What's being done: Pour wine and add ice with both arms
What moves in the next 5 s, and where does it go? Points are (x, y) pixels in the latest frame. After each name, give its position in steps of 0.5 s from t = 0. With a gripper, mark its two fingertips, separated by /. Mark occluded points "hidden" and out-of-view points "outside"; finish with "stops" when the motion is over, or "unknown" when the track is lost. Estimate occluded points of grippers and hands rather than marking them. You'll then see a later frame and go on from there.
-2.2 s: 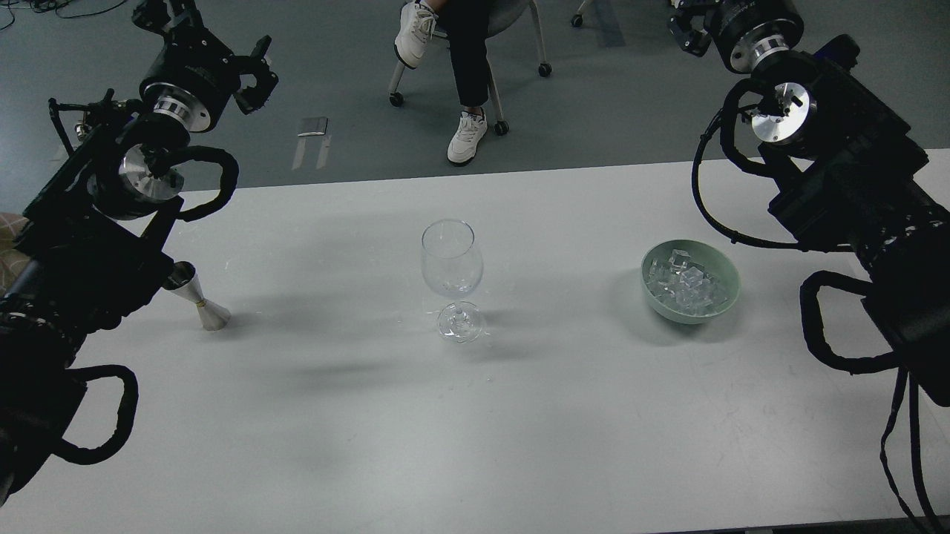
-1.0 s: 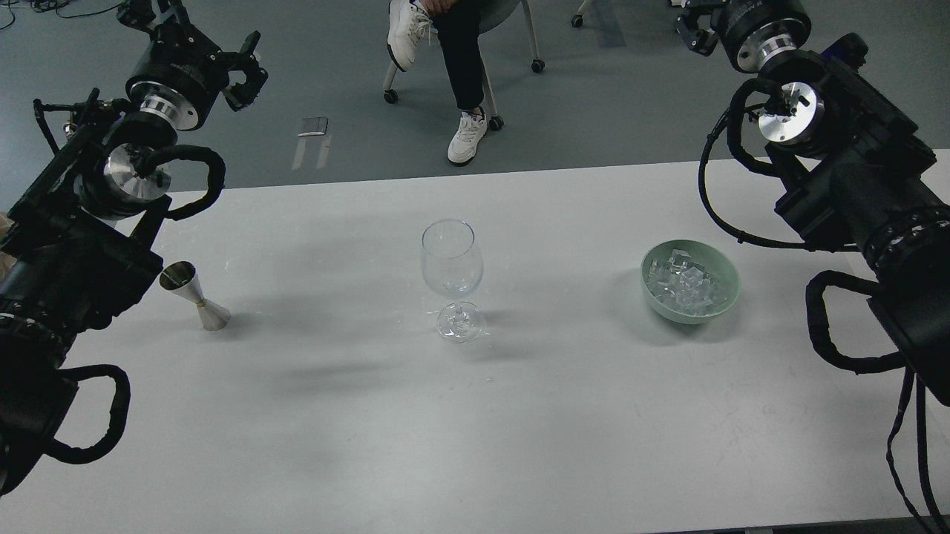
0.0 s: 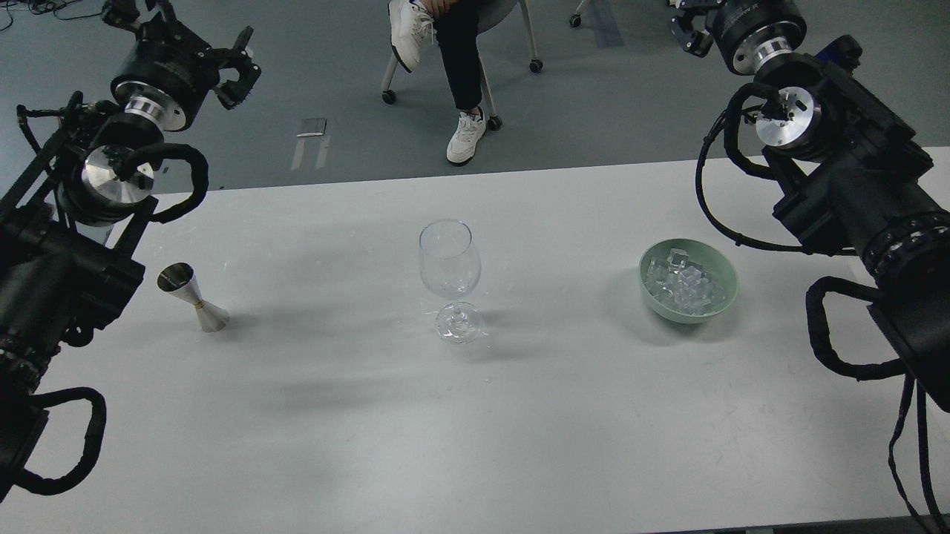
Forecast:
steel jigger: (196, 297) (196, 297) (196, 297) (196, 297) (196, 297) (195, 297) (192, 298) (189, 297) (186, 293) (173, 268) (173, 233)
robot's left gripper: outside/(236, 25) (55, 88)/(141, 122) (114, 260)/(179, 274) (142, 311)/(200, 320) (153, 316)/(205, 322) (168, 296)/(218, 300) (171, 291)/(211, 293) (173, 279)/(207, 282) (174, 273)/(200, 275) (168, 256)/(185, 257) (168, 227)/(176, 228)
robot's right gripper: outside outside/(682, 4) outside/(696, 7) outside/(696, 12) outside/(701, 17) outside/(711, 22) outside/(710, 26) outside/(709, 28) outside/(709, 29) outside/(714, 33) outside/(723, 31)

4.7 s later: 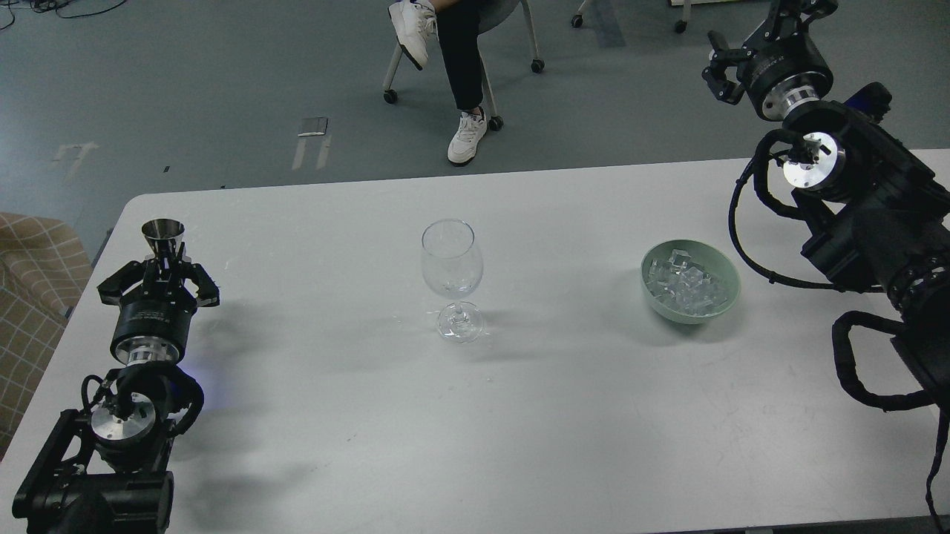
steel jigger: (168, 254) (179, 214) (236, 194) (302, 180) (347, 184) (366, 200) (386, 217) (395, 224) (396, 224) (400, 221) (403, 218)
robot's left gripper: (166, 245)/(175, 245) (170, 202)/(179, 203) (243, 190)/(252, 192) (318, 167)/(326, 171) (355, 168)/(362, 174) (366, 183)/(373, 189) (387, 197)/(393, 203) (392, 205)/(397, 211) (393, 202)/(397, 209) (398, 197)/(402, 204) (399, 191)/(403, 198)
robot's right gripper: outside/(715, 33) outside/(736, 35) outside/(748, 45) stops

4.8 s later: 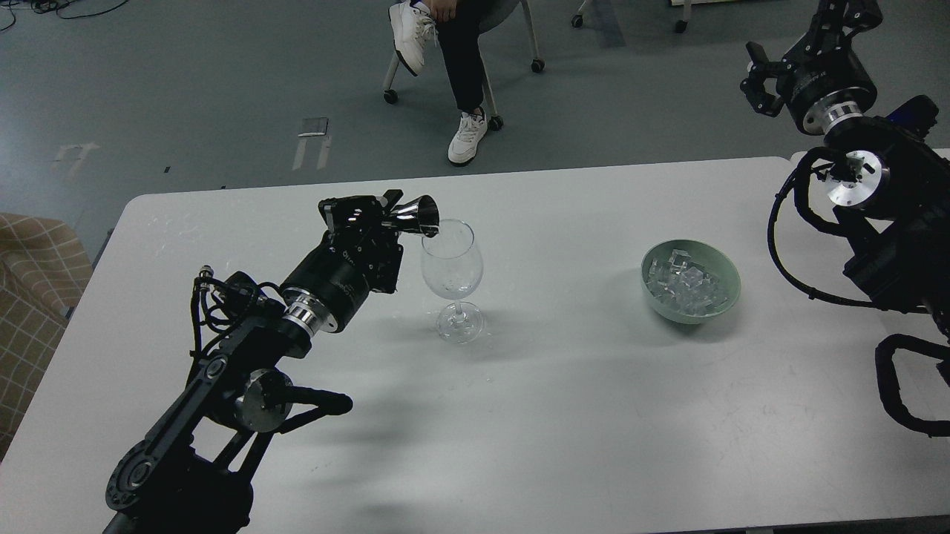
steel jigger: (402, 220) (404, 216) (406, 214) (407, 212) (406, 211) (406, 211) (391, 195) (345, 167) (283, 160) (221, 172) (186, 199)
robot's left gripper: (398, 194)/(402, 201) (400, 188)/(403, 195) (401, 184)/(403, 190) (402, 178)/(403, 185) (403, 171)/(404, 178) (403, 174)/(404, 182) (384, 166)/(387, 174) (335, 133)/(343, 141) (279, 131)/(289, 138) (228, 178)/(238, 181) (175, 197)/(186, 196)
robot's right gripper: outside/(753, 45) outside/(757, 42) outside/(758, 42) outside/(759, 42) outside/(769, 40) outside/(778, 37) outside/(778, 38) outside/(786, 24) outside/(798, 8) outside/(792, 1) outside/(790, 10)

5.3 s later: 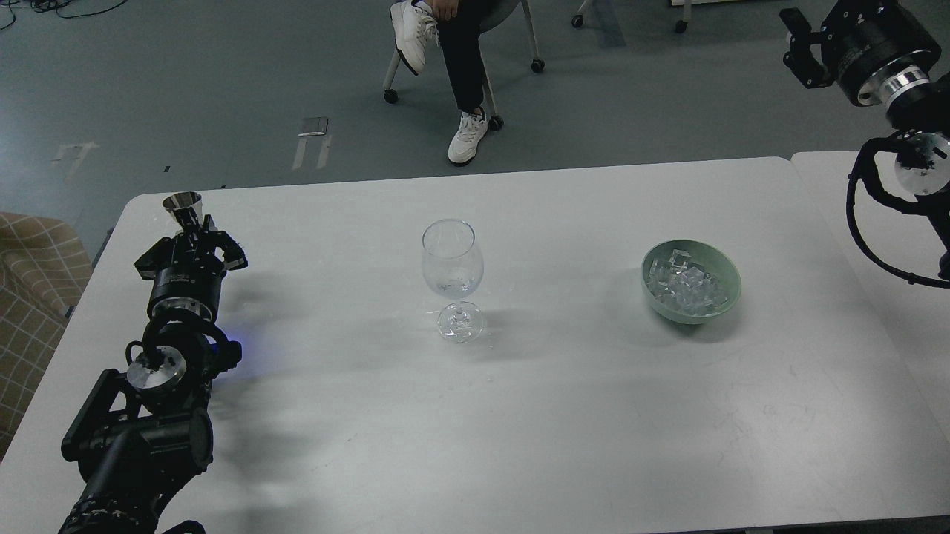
steel jigger: (193, 225) (206, 239) (219, 254) (224, 256) (228, 262) stops
robot's left gripper: (196, 222)/(209, 221) (201, 227)/(220, 225) (197, 230)/(228, 227) (196, 225)/(231, 222) (194, 226)/(235, 223) (158, 189)/(219, 185) (86, 100)/(166, 105) (94, 49)/(177, 81) (95, 58)/(176, 91) (107, 77)/(186, 107) (117, 102)/(193, 130)
robot's right gripper: outside/(787, 11) outside/(787, 12) outside/(786, 11) outside/(788, 11) outside/(787, 11) outside/(789, 15) outside outside (673, 134)/(720, 120) (683, 249)/(722, 229) (689, 278)/(717, 262)

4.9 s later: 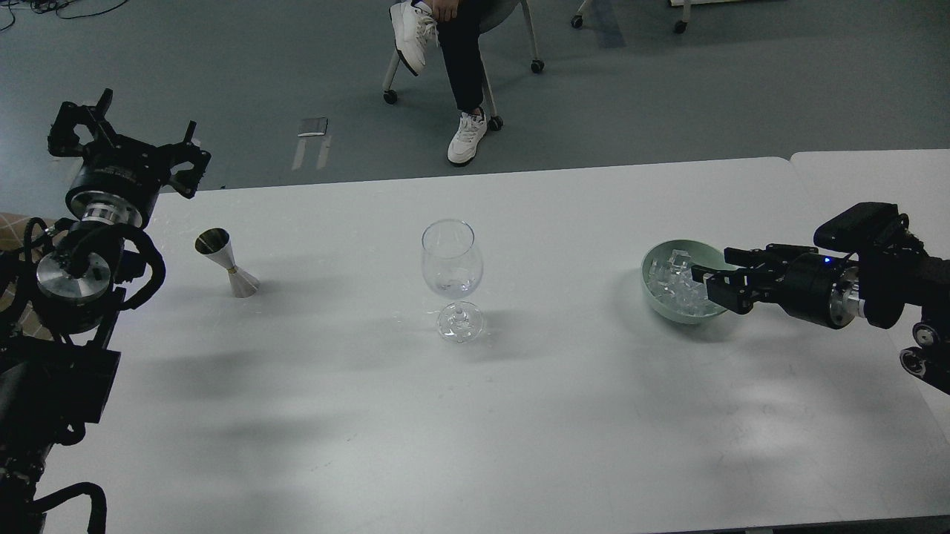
clear ice cube: (678, 261) (678, 261) (678, 261) (678, 261) (678, 261) (677, 262) (679, 263) (677, 247) (653, 179) (510, 176) (455, 198)
robot's left gripper: (111, 98)/(188, 127) (121, 109)/(196, 136) (123, 117)/(197, 143) (120, 119)/(195, 145) (113, 125)/(188, 150) (114, 125)/(189, 150) (112, 125)/(188, 149) (106, 123)/(183, 146) (106, 122)/(182, 146) (89, 121)/(168, 145) (85, 123)/(163, 146)
robot's right gripper: (693, 278)/(721, 262) (683, 277)/(707, 265) (684, 274)/(706, 264) (677, 273)/(699, 263) (667, 278)/(689, 268) (661, 276)/(683, 267) (673, 275)/(681, 272) (668, 256)/(674, 254) (657, 175)/(663, 172) (487, 152)/(493, 150) (445, 203)/(452, 200)

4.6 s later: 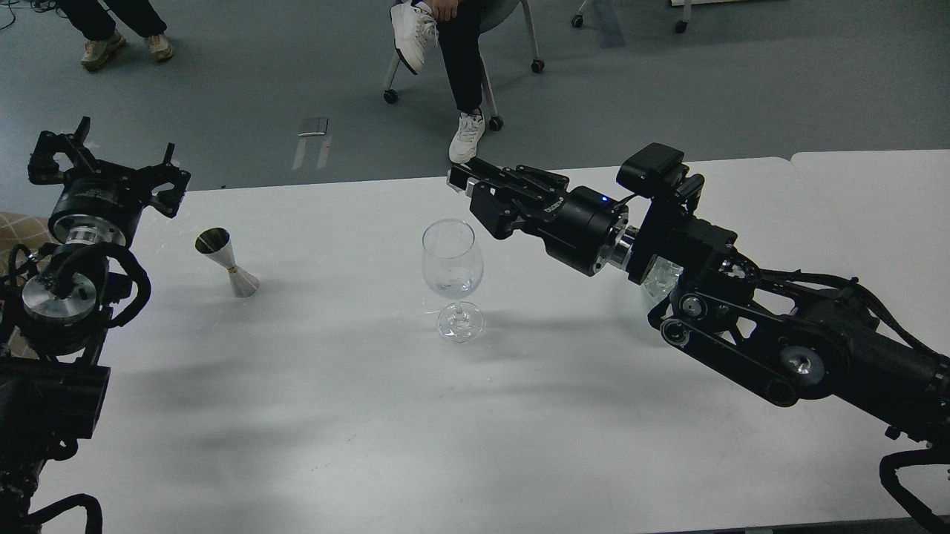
clear ice cube: (463, 179) (452, 205) (442, 227) (447, 249) (453, 275) stops
robot's left gripper: (87, 122)/(165, 146) (86, 124)/(165, 146) (89, 125)/(167, 148) (89, 125)/(167, 147) (87, 122)/(165, 145) (103, 114)/(180, 139) (79, 97)/(160, 125) (89, 67)/(175, 98) (109, 77)/(190, 106) (163, 78)/(233, 118) (156, 64)/(226, 106)
robot's right gripper: (458, 175)/(464, 172) (445, 203)/(452, 200) (431, 222)/(440, 218) (427, 222)/(445, 213) (426, 204)/(472, 184) (449, 67)/(484, 90) outside outside outside outside/(693, 25) outside/(694, 12)

